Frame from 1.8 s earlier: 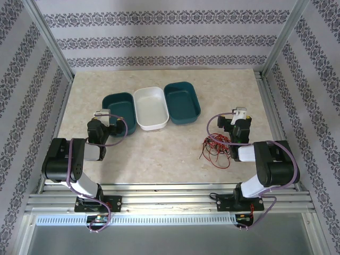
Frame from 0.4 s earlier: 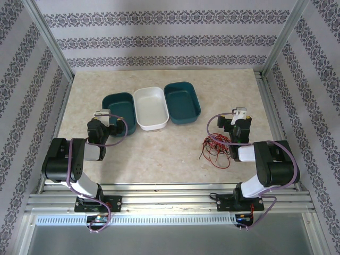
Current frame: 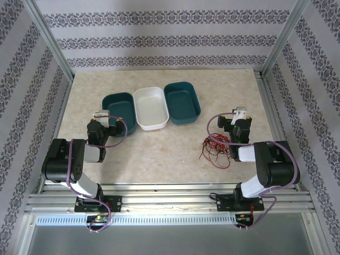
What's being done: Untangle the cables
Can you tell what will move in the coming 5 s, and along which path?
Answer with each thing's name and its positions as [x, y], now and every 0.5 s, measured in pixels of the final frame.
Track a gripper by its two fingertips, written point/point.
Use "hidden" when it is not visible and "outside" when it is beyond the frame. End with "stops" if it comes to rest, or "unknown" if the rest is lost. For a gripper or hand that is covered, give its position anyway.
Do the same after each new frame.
robot's left gripper: [101, 118]/[119, 119] [92, 112]/[112, 112] [130, 114]/[148, 120] [187, 121]/[199, 134] [212, 135]/[216, 143] [213, 142]/[216, 147] [214, 146]/[214, 146] [216, 144]/[216, 144] [219, 141]/[219, 141] [221, 139]/[221, 139] [222, 135]/[222, 135]
robot's right gripper: [224, 114]/[242, 116] [236, 111]/[255, 117] [241, 135]/[255, 145] [234, 145]/[247, 154] [232, 144]/[247, 155] [232, 145]/[245, 155] [228, 144]/[240, 153] [226, 145]/[238, 154] stops

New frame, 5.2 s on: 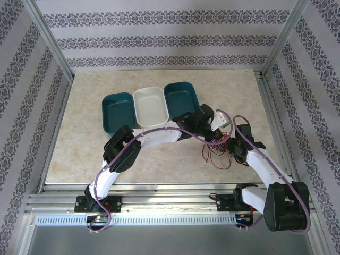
red cable: [216, 141] [216, 137] [215, 135] [214, 135] [215, 134] [214, 129] [212, 117] [208, 105] [200, 91] [189, 81] [186, 90]
red cable: [218, 152] [216, 150] [214, 149] [214, 148] [215, 148] stops
robot's left gripper: [222, 135]/[222, 135] [220, 125]/[220, 125] [221, 124]/[221, 124] [222, 124]/[222, 124] [223, 125]/[223, 125] [224, 118]/[224, 118] [222, 110]/[222, 110] [214, 92]/[214, 92] [204, 79]/[204, 79] [188, 58]/[188, 59] [188, 72]/[188, 72]
robot's right gripper: [228, 146]/[237, 153] [228, 146]/[238, 154] [228, 145]/[238, 153] [224, 137]/[238, 149] [218, 140]/[232, 150] [222, 144]/[232, 153] [224, 145]/[233, 154] [224, 145]/[234, 154] [225, 144]/[235, 153] [226, 141]/[237, 151] [227, 140]/[239, 150]

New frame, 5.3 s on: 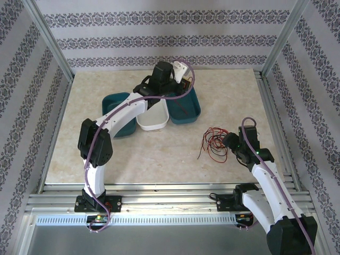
red cable: [184, 96] [184, 103] [182, 104] stops
robot's left gripper: [188, 82]/[188, 82] [190, 95]/[190, 95] [189, 98]/[189, 98] [186, 103]/[189, 105] [184, 95]/[194, 99] [190, 97]/[202, 105] [203, 125]/[210, 130] [211, 130]/[216, 134] [211, 133]/[214, 136] [210, 137]/[210, 137] [213, 132]/[213, 132]
robot's right gripper: [228, 139]/[240, 149] [228, 139]/[240, 149] [230, 139]/[242, 149] [230, 140]/[242, 150] [230, 140]/[242, 150] [229, 140]/[242, 150] [233, 137]/[245, 148] [234, 137]/[247, 149] [232, 138]/[247, 151] [230, 139]/[244, 151] [221, 141]/[236, 152]

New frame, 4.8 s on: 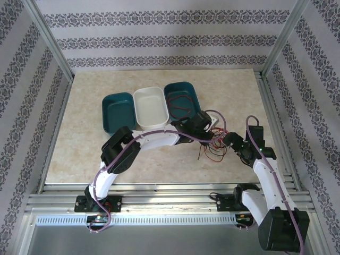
red cable: [214, 145] [215, 142] [213, 130] [206, 119] [198, 110] [190, 104] [185, 102] [184, 103] stops
robot's left gripper: [210, 135]/[210, 136] [214, 131]/[214, 132] [214, 120]/[214, 120] [209, 111]/[209, 111] [191, 95]/[191, 95] [184, 89]/[184, 89] [181, 80]/[181, 80] [184, 82]/[184, 82] [182, 93]/[182, 93] [182, 104]/[183, 104] [183, 104]/[187, 108]
robot's right gripper: [227, 140]/[241, 152] [220, 142]/[235, 152] [222, 144]/[238, 154] [224, 145]/[240, 155] [223, 145]/[240, 154] [224, 139]/[240, 149] stops

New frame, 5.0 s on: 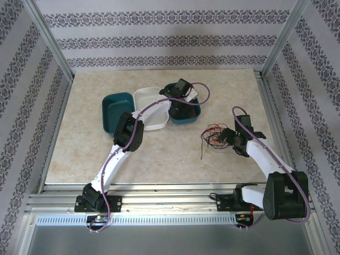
red cable: [214, 132] [214, 132] [214, 132] [214, 132] [214, 132] [214, 132] [214, 132] [215, 132] [215, 131] [216, 127] [219, 120]
robot's left gripper: [183, 104]/[187, 108] [180, 98]/[189, 106] [173, 86]/[187, 97] [176, 108]/[192, 119] [184, 123]/[200, 132] [193, 129]/[208, 136] [199, 130]/[211, 136] [200, 133]/[209, 137] [200, 134]/[207, 137] stops
robot's right gripper: [224, 137]/[240, 148] [225, 135]/[241, 146] [225, 135]/[241, 146] [224, 136]/[240, 145] [224, 133]/[239, 141] [225, 127]/[235, 132] [221, 127]/[230, 129] [222, 128]/[223, 128] [224, 122]/[225, 122] [227, 116]/[228, 116] [232, 105]/[232, 105]

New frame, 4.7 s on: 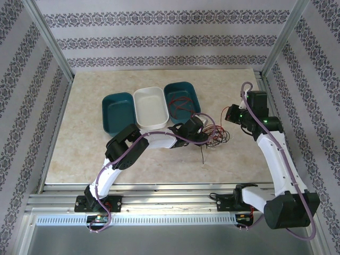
red cable: [217, 125] [220, 117] [224, 116] [226, 111] [227, 110] [226, 110] [225, 110] [225, 108] [233, 104] [259, 96] [259, 106]
tangle of mostly black cables: [215, 139] [213, 131] [217, 134] [216, 134] [214, 135] [213, 137] [212, 140] [210, 140] [210, 139] [212, 138] [214, 138]
robot's left gripper: [200, 135]/[205, 137] [200, 135]/[205, 137] [201, 136]/[203, 137] [201, 137]/[201, 137] [194, 135]/[197, 136] [191, 127]/[199, 131] [202, 121]/[213, 129] [204, 126]/[211, 131] stops
robot's right gripper: [229, 112]/[229, 112] [234, 102]/[234, 102] [237, 98]/[237, 99] [243, 90]/[244, 90] [246, 91]/[247, 91] [244, 90]/[244, 90] [242, 89]/[242, 89] [245, 85]/[245, 85] [260, 80]/[261, 80] [284, 69]/[285, 69] [291, 62]/[292, 62]

